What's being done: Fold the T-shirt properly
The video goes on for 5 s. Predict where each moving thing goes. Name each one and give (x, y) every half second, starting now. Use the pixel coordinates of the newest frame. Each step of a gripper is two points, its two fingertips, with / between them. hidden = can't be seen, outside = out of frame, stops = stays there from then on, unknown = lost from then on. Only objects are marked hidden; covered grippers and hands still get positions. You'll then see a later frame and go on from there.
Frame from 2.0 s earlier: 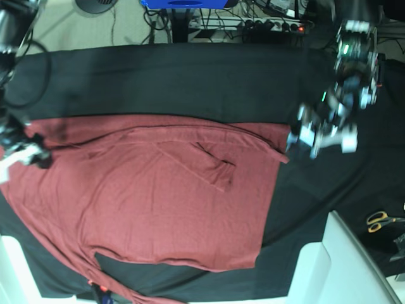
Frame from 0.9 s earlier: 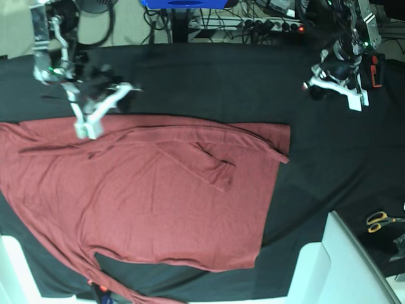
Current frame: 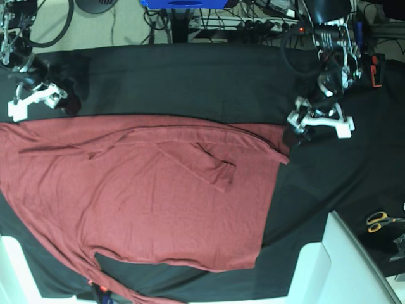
red long-sleeved T-shirt: (139, 190) (139, 190) (139, 190) (139, 190) (139, 190) (140, 189) (140, 185) (140, 179) (141, 169) (143, 156) (144, 147)
robot's left gripper: (303, 123)/(290, 140) (291, 130)/(284, 139) (285, 132)/(285, 133) (286, 132)/(285, 132) (286, 131)/(285, 132) (290, 129)/(289, 130) (293, 119)/(293, 120) (303, 111)/(303, 112) (307, 108)/(307, 108) (314, 89)/(314, 90) (320, 78)/(319, 79)
robot's right gripper: (72, 116)/(57, 104) (72, 116)/(56, 104) (30, 118)/(20, 102) (12, 138)/(10, 118) (7, 138)/(8, 127) (7, 130)/(7, 130) (2, 126)/(2, 125) outside outside outside (0, 85)/(0, 84)

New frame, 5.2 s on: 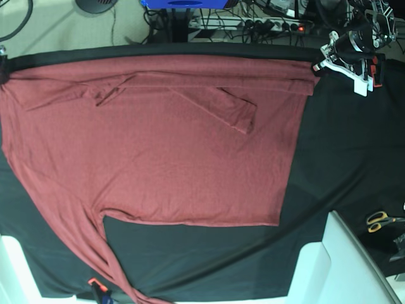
robot's left gripper: (320, 74)/(319, 74) (314, 70)/(314, 70) (314, 67)/(314, 68) (322, 63)/(308, 72) (378, 53)/(365, 72) (372, 78)/(355, 90) (325, 103)/(303, 109) (301, 157)/(278, 158) (281, 146)/(258, 143) (285, 140)/(262, 138) (285, 141)/(262, 139)
robot's right gripper: outside (3, 78)/(3, 77) (4, 76)/(4, 76) (0, 82)/outside outside (1, 109)/outside (24, 151)/(14, 140) (13, 204)/outside (14, 168)/(0, 162) (8, 163)/(8, 163) (3, 167)/(3, 167)

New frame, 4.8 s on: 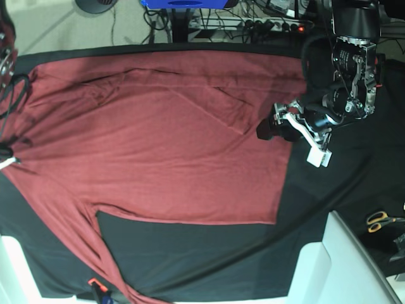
robot's left gripper: (285, 140)/(262, 138) (285, 142)/(262, 139) (285, 139)/(262, 137) (284, 139)/(261, 136) (285, 134)/(262, 132) stops
robot's right gripper: outside (16, 156)/(15, 155) (14, 137)/(14, 137) (17, 153)/(1, 148) (34, 173)/(19, 168) (34, 165)/(19, 160) (27, 164)/(25, 163) (25, 178)/(23, 178) (32, 176)/(18, 170) (37, 169)/(24, 164) (19, 173)/(19, 173)

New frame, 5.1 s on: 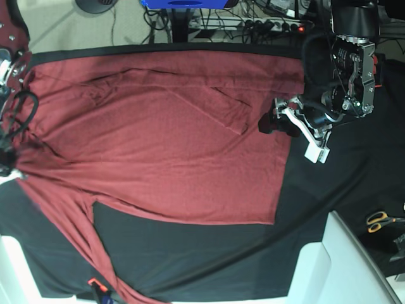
robot's left gripper: (288, 135)/(264, 131) (288, 135)/(264, 132) (297, 181)/(276, 189) (271, 177)/(249, 185) (260, 171)/(259, 171) (279, 149)/(279, 149) (283, 147)/(269, 151) (320, 167)/(302, 178) (297, 184)/(282, 191) (291, 185)/(290, 185) (290, 195)/(289, 195)
robot's right gripper: (12, 175)/(11, 175) (20, 177)/(20, 177) (23, 184)/(23, 184) (14, 190)/(14, 190) (15, 188)/(15, 188) (16, 184)/(16, 184) (16, 184)/(16, 184) (17, 183)/(17, 183) (16, 183)/(16, 183) (15, 183)/(15, 183) (16, 192)/(16, 192)

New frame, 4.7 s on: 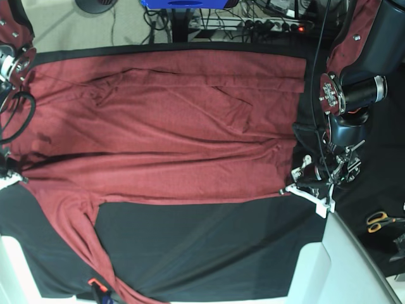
red long-sleeved T-shirt: (143, 134) (144, 138) (145, 140) (145, 140) (145, 139) (145, 137) (144, 136) (144, 134) (144, 133) (140, 129) (135, 125)
robot's left gripper: (291, 185)/(291, 185) (291, 215)/(291, 215) (296, 225)/(296, 225) (299, 219)/(299, 220) (298, 215)/(297, 215) (296, 192)/(295, 192) (299, 186)/(298, 186) (299, 189)/(299, 189) (300, 194)/(300, 194) (304, 174)/(304, 174) (297, 148)/(296, 149)
robot's right gripper: (16, 184)/(16, 184) (15, 195)/(15, 195) (10, 207)/(9, 207) (23, 205)/(23, 205) (21, 204)/(21, 204) (21, 190)/(21, 190) (17, 184)/(17, 184) (14, 193)/(14, 193) (14, 203)/(14, 203) (17, 182)/(17, 182) (19, 160)/(19, 160)

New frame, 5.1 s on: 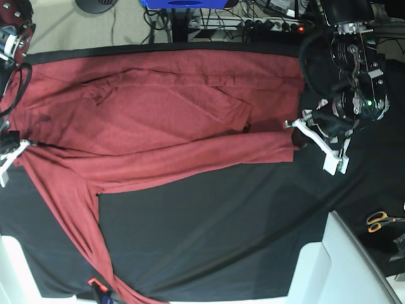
red long-sleeved T-shirt: (134, 125) (131, 122) (130, 119) (130, 118) (130, 116) stops
robot's left gripper: (297, 144)/(297, 144) (302, 146)/(301, 146) (314, 147)/(314, 147) (313, 141)/(312, 142) (312, 133)/(312, 133) (313, 128)/(312, 128) (313, 129)/(313, 129) (312, 127)/(312, 127) (312, 122)/(311, 122) (311, 117)/(311, 117) (336, 131)/(309, 133)
robot's right gripper: (19, 157)/(19, 157) (9, 159)/(9, 159) (4, 158)/(4, 158) (4, 150)/(4, 150) (5, 142)/(5, 142) (5, 133)/(4, 133) (7, 126)/(7, 126) (8, 129)/(8, 129) (9, 129)/(8, 129) (10, 130)/(7, 129) (8, 145)/outside

